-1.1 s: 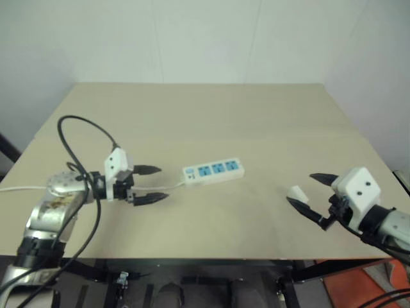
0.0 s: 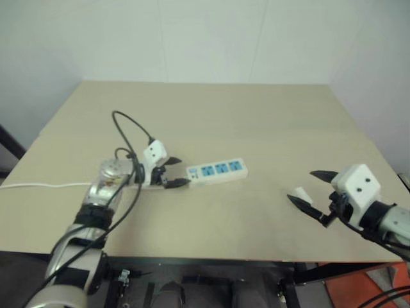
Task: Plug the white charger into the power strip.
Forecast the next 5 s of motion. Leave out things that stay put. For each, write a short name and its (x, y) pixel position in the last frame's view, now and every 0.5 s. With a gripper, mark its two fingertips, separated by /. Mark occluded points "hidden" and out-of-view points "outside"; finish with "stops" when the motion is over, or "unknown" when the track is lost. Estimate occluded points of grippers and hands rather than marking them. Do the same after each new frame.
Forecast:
white power strip with blue sockets: (217, 173) (217, 173) (217, 173) (217, 174) (222, 195) (225, 211) stops
white charger: (302, 199) (302, 199) (302, 199) (302, 199) (302, 199) (302, 199) (302, 199) (296, 192) (278, 158) (256, 149) (228, 170)
left gripper: (183, 160)/(192, 181) (192, 163)/(201, 183) (195, 166)/(204, 186) (198, 169)/(207, 187) (202, 184)/(207, 206) (206, 195)/(208, 221) (205, 195)/(207, 220) (203, 195)/(205, 220) stops
right gripper: (309, 173)/(286, 194) (309, 173)/(286, 195) (308, 173)/(285, 196) (307, 173)/(284, 196) (314, 161)/(289, 176) (315, 159)/(293, 167) (296, 190)/(288, 198) (285, 189)/(277, 196) (270, 153)/(264, 158) (250, 141)/(243, 147) (223, 163)/(217, 170)

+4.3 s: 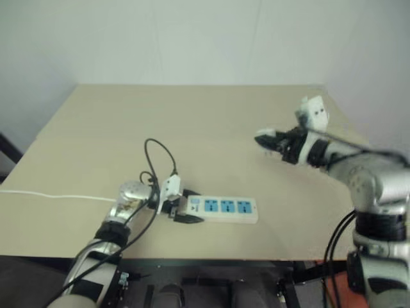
white charger: (266, 141) (239, 161) (212, 182) (203, 192) (209, 195) (211, 196) (211, 197) (211, 198) (213, 195) stops
left gripper: (202, 195)/(204, 220) (201, 195)/(204, 220) (200, 195)/(203, 219) (201, 194)/(203, 219) (202, 194)/(205, 220) (202, 195)/(205, 220) (201, 196)/(204, 220) (201, 196)/(204, 221) (201, 188)/(201, 213) (171, 181)/(173, 208) (160, 180)/(161, 207)
right gripper: (261, 133)/(254, 138) (234, 154)/(228, 161) (207, 176)/(202, 183) (199, 185)/(194, 194) (204, 187)/(200, 197) (206, 188)/(202, 200) (207, 189)/(203, 201) (209, 190)/(204, 210) (233, 189)/(225, 210) (286, 194)/(273, 217) (307, 196)/(293, 221)

